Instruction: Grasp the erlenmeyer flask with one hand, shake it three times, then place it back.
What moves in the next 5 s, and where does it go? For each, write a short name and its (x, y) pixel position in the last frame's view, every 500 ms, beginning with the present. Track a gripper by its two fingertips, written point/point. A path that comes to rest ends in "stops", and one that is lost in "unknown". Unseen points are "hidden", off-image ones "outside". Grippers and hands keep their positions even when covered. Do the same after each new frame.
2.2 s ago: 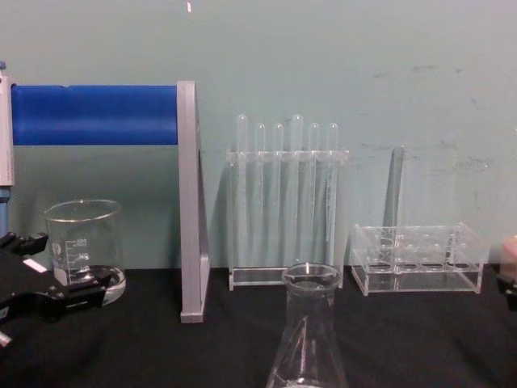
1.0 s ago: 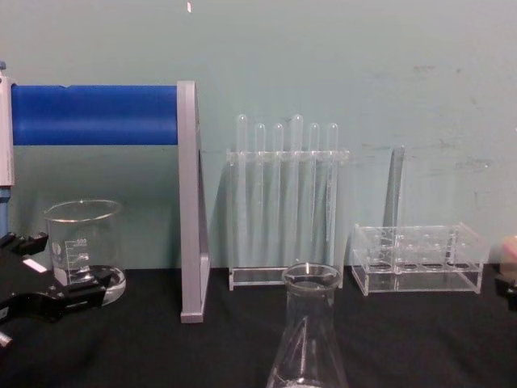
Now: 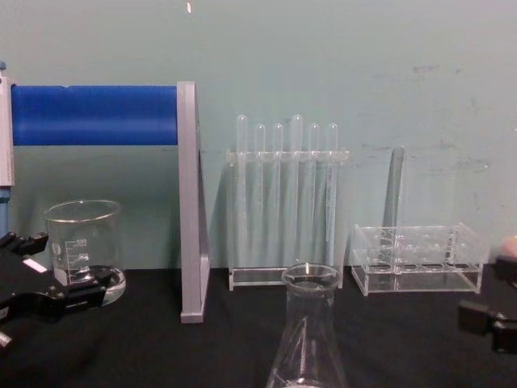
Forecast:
robot's right gripper: (465, 309)/(503, 264) (411, 320)/(441, 269) (351, 327)/(381, 276) (305, 325)/(337, 277) (289, 325)/(321, 280) (282, 330)/(314, 283) (281, 333)/(314, 285) (282, 332)/(314, 285) (284, 325)/(310, 289) (290, 317)/(305, 296) (290, 317)/(305, 296)

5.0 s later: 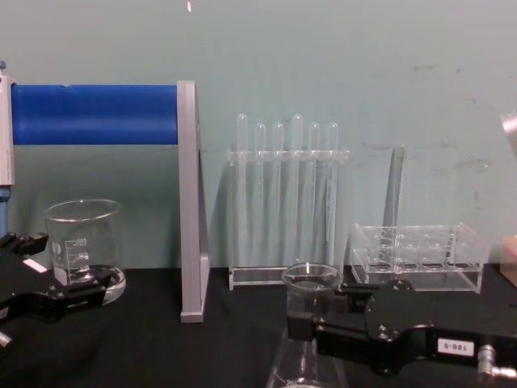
glass erlenmeyer flask: (308, 352) (319, 322) (396, 218) (470, 190) (460, 195) (445, 196) (454, 193) (463, 191) (444, 194) (405, 200) (367, 207)
robot's right gripper: (290, 317)/(305, 296) (301, 280)/(317, 261) (382, 161)/(406, 154) (475, 131)/(505, 126) (471, 136)/(500, 130) (355, 151)/(381, 141) (300, 159)/(325, 148) (399, 139)/(425, 133) outside (500, 137)/outside (365, 150)/(390, 143)

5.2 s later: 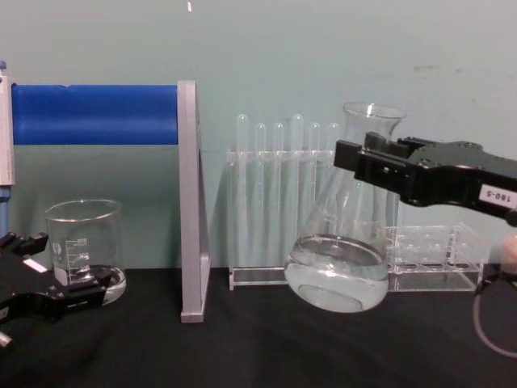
glass erlenmeyer flask: (351, 209) (402, 196) (474, 186) (483, 186) (397, 203) (344, 214) (422, 205) (501, 196) (499, 198) (427, 212) (384, 221)
robot's right gripper: (342, 149)/(367, 141) (391, 139)/(417, 133) outside outside (389, 149)/(414, 142) (317, 154)/(341, 146) (411, 137)/(437, 132) outside outside (406, 156)/(431, 150) (368, 162)/(392, 155)

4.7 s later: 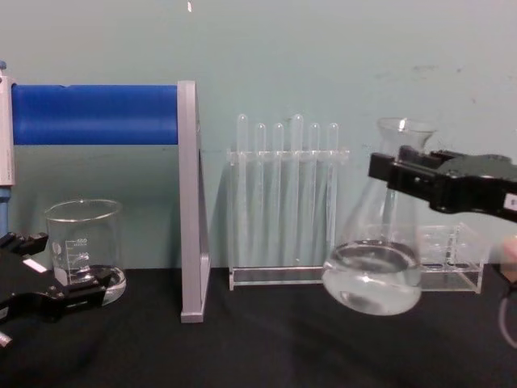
glass erlenmeyer flask: (385, 219) (382, 222) (380, 228) (378, 248) (374, 275) (369, 295) (364, 313) (360, 330) (357, 338) (357, 340) (358, 342)
robot's right gripper: (377, 161)/(401, 154) (369, 162)/(393, 155) (370, 167)/(394, 160) (367, 190)/(390, 181) (361, 219)/(383, 208) (356, 240)/(377, 228) (352, 261)/(372, 248) (346, 279)/(365, 264) (342, 289)/(361, 273) (343, 294)/(362, 278) (343, 298)/(362, 281)

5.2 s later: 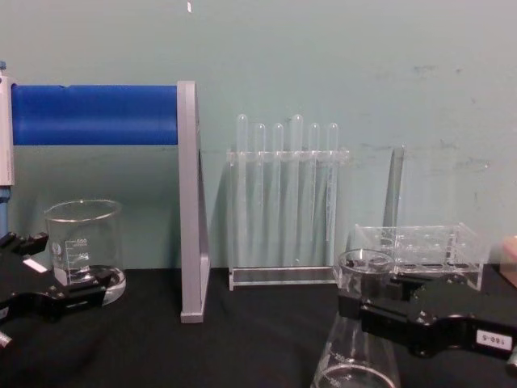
robot's right gripper: (343, 298)/(362, 281) (343, 298)/(363, 281) (333, 308)/(372, 275) (332, 310)/(375, 273) (335, 312)/(377, 275) (372, 328)/(412, 287) (444, 264)/(492, 238) (473, 223)/outside (469, 257)/outside (474, 282)/outside (470, 284)/outside

